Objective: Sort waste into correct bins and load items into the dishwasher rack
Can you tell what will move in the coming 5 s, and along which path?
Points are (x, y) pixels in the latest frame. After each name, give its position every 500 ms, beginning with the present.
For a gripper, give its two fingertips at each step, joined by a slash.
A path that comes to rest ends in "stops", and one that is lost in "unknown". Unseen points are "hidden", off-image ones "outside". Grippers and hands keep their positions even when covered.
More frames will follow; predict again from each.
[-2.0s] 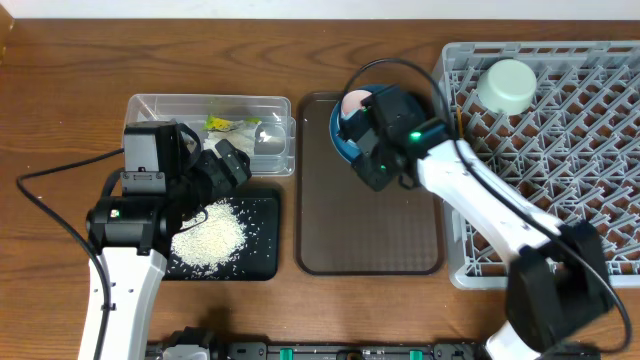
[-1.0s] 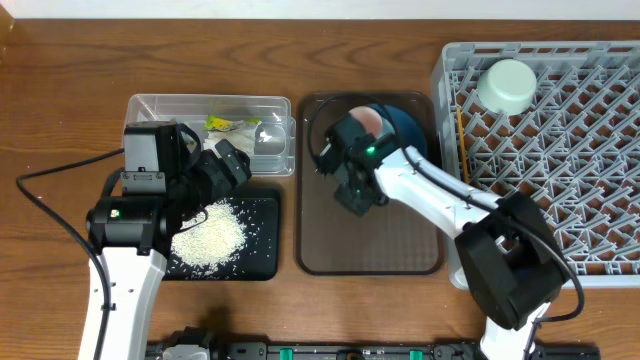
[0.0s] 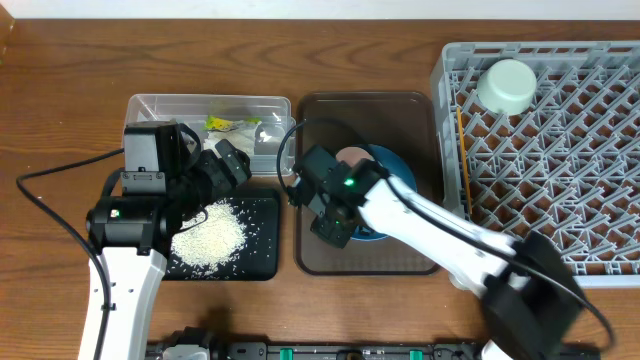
left gripper: (244, 160)/(228, 146) (244, 160)/(228, 146) (244, 160)/(228, 146) (244, 160)/(228, 146) (264, 175)/(250, 156) (323, 185)/(310, 165) (347, 177)/(328, 166) (348, 176)/(328, 166) (345, 173)/(336, 168) stops
right gripper: (326, 222)/(335, 213) (331, 222)/(320, 195) (361, 206)/(355, 175) (391, 190)/(389, 156) (402, 184)/(403, 151) (412, 182)/(414, 154) (415, 185)/(415, 157) (413, 185)/(413, 157) stops

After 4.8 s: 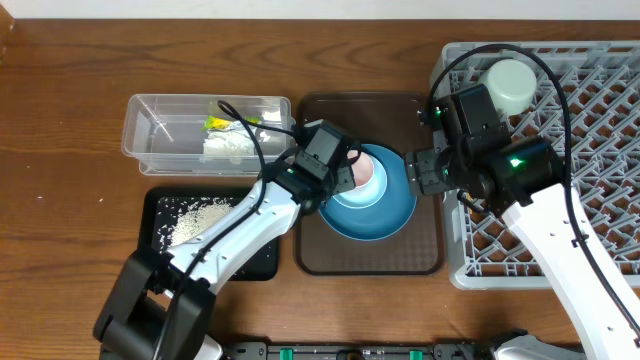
pink cup: (355, 169) (354, 173) (346, 161) (338, 149) (370, 169) (384, 173) (386, 170) (387, 166) (386, 161) (381, 164) (381, 158)
left gripper: (346, 173)/(337, 168) (346, 177)/(337, 172) (333, 166)/(327, 161) (321, 155)/(316, 149) (349, 167)/(345, 161) (365, 169)/(362, 163) (365, 167)/(362, 161) (364, 164)/(362, 158) (362, 163)/(360, 156) (357, 171)/(356, 163) (357, 166)/(356, 159)
right gripper: (411, 185)/(410, 157) (411, 185)/(410, 157) (401, 194)/(413, 161) (392, 203)/(415, 164) (394, 210)/(414, 161) (393, 209)/(414, 158) (391, 203)/(413, 156) (391, 196)/(413, 151) (390, 192)/(412, 146) (388, 189)/(411, 143) (388, 186)/(411, 140)

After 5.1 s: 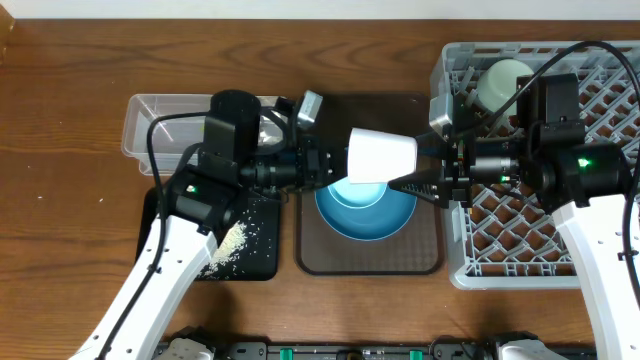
pink cup: (381, 156) (385, 156) (387, 157) (385, 157) (383, 157) (389, 151) (436, 119) (482, 88) (483, 102) (484, 115) (485, 126)
left gripper: (357, 164)/(356, 157) (359, 162)/(357, 155) (360, 162)/(358, 155) (359, 162)/(357, 155) (358, 162)/(356, 155) (350, 160)/(348, 153) (337, 148)/(332, 141) (323, 137)/(317, 130) stops
right gripper: (388, 185)/(411, 140) (389, 187)/(411, 141) (389, 185)/(411, 139) (386, 184)/(407, 138) (384, 182)/(404, 137) (391, 176)/(409, 133) (433, 144)/(445, 105) (474, 112)/(482, 78) (473, 120)/(488, 96) (471, 128)/(494, 114) (470, 135)/(499, 129)

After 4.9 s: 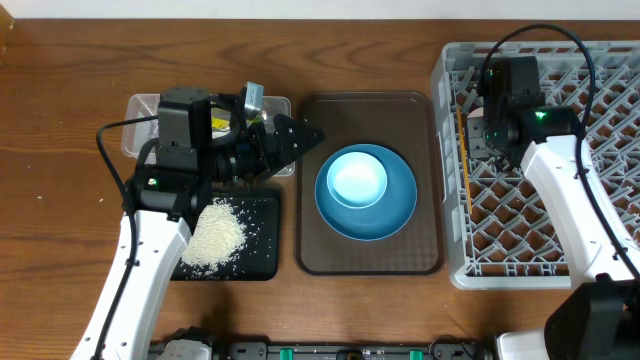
pink cup: (485, 126) (485, 128) (484, 131) (479, 145) stops
left gripper: (324, 137)/(318, 130) (324, 137)/(318, 130) (324, 137)/(318, 130) (324, 137)/(318, 130) (324, 137)/(318, 130) (324, 137)/(318, 130) (319, 134)/(312, 126) (326, 172)/(323, 158) (346, 198)/(326, 181) (348, 199)/(326, 190) (348, 199)/(326, 190)
right gripper: (470, 135)/(499, 128) (470, 137)/(499, 131) (469, 138)/(499, 131) (464, 140)/(501, 132) (455, 139)/(486, 125) (420, 146)/(426, 131) (413, 159)/(409, 141) stops

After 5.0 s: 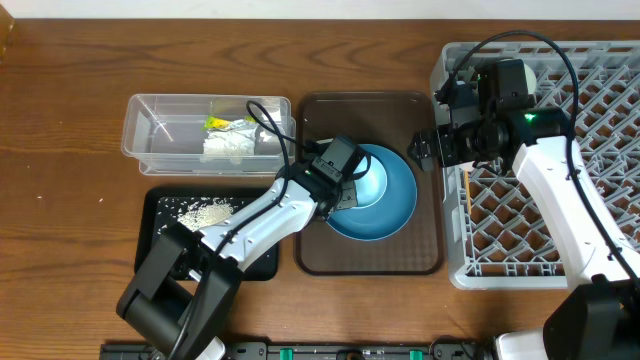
light blue bowl: (357, 179) (358, 180) (364, 186) (367, 186) (370, 178) (374, 176) (377, 176) (378, 176) (380, 174) (389, 166) (455, 125)
left gripper: (348, 199)/(326, 190) (347, 198)/(328, 191) (346, 198)/(334, 193) (348, 196)/(338, 192) (350, 189)/(340, 185) (353, 186)/(343, 183) (356, 186)/(346, 183) (357, 186)/(347, 183) (360, 185)/(346, 179) (362, 182)/(341, 167) (344, 174)/(332, 143)
right gripper: (416, 161)/(411, 143) (416, 161)/(411, 143) (417, 162)/(412, 144) (418, 166)/(412, 147) (411, 173)/(399, 153) (410, 177)/(397, 156) (410, 178)/(397, 156) (410, 175)/(397, 158) (409, 170)/(399, 159) (415, 165)/(405, 154) (468, 136)/(460, 125)

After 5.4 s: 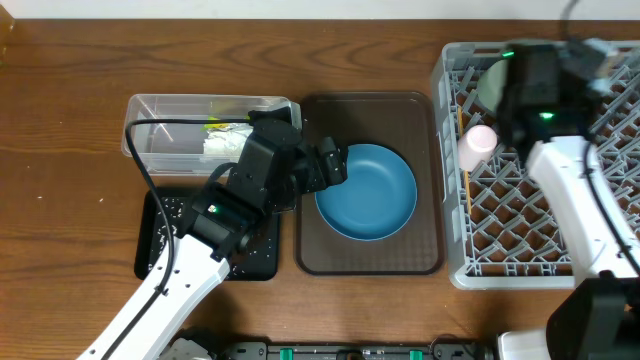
light blue bowl: (592, 66) hidden hidden hidden hidden (599, 106) stops
left gripper: (345, 174)/(330, 142) (345, 174)/(330, 142) (345, 174)/(330, 142) (345, 174)/(330, 142) (345, 174)/(330, 142) (345, 174)/(330, 142) (345, 174)/(330, 142) (345, 174)/(330, 142) (335, 173)/(319, 141) (285, 167)/(264, 137) (234, 161)/(210, 133)
right gripper: (594, 76)/(586, 64) outside outside outside outside (596, 80)/(580, 87) (556, 80)/(565, 76) (505, 91)/(531, 76) (450, 145)/(446, 127) (400, 192)/(390, 175) (350, 239)/(333, 222)

